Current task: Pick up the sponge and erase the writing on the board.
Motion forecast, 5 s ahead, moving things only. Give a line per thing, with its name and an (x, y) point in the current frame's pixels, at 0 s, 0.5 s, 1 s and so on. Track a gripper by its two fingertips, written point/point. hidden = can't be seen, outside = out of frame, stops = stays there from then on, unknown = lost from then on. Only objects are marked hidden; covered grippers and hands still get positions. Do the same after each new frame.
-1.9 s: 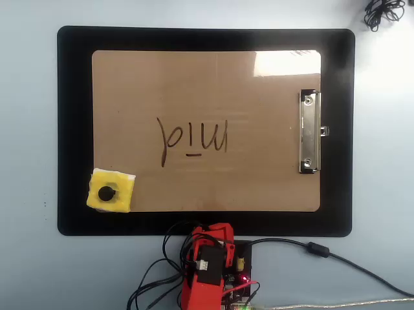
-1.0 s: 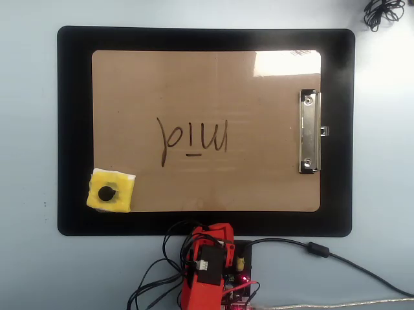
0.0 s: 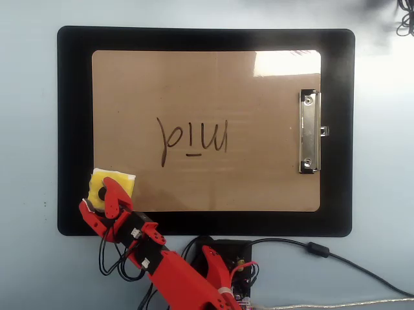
yellow sponge with black knob: (111, 191) (111, 191) (117, 187) (183, 171) (226, 154) (230, 116) (227, 128) (217, 163) (208, 154) (209, 123) (200, 129)
red robot gripper: (83, 200)/(107, 178) (92, 197)/(109, 178) (104, 191)/(118, 176) (171, 167)/(189, 162) (217, 147)/(234, 149) (228, 97)/(238, 99) (225, 110)/(236, 112) (213, 147)/(224, 149) (204, 138)/(215, 139) (202, 104)/(213, 103) (194, 112)/(205, 112)

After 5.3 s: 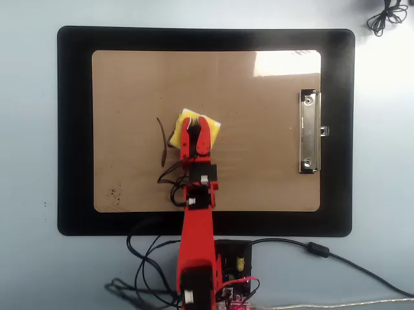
yellow sponge with black knob: (195, 133) (188, 154) (171, 127) (168, 131) (179, 154) (174, 119) (168, 144) (160, 137) (158, 140) (150, 152) (142, 177)
red robot gripper: (190, 118)/(200, 117) (181, 139)/(192, 137) (162, 113)/(173, 110) (159, 116)/(169, 113) (171, 140)/(182, 138) (167, 104)/(177, 102) (159, 130)/(169, 127) (150, 123)/(160, 120) (148, 127)/(158, 123) (137, 139)/(147, 134) (127, 166)/(137, 159)

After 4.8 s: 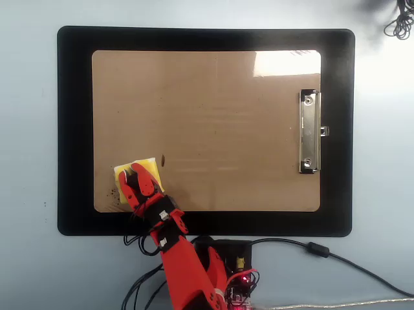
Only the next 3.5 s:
yellow sponge with black knob: (139, 181) (147, 170) (155, 159) (156, 165) (103, 197) (107, 191) stops
red robot gripper: (124, 170)/(133, 163) (133, 159)/(143, 153) (142, 147)/(153, 142) (143, 153)/(154, 148) (84, 192)/(92, 183) (71, 192)/(91, 170) (165, 211)/(177, 204) (205, 226)/(214, 225)

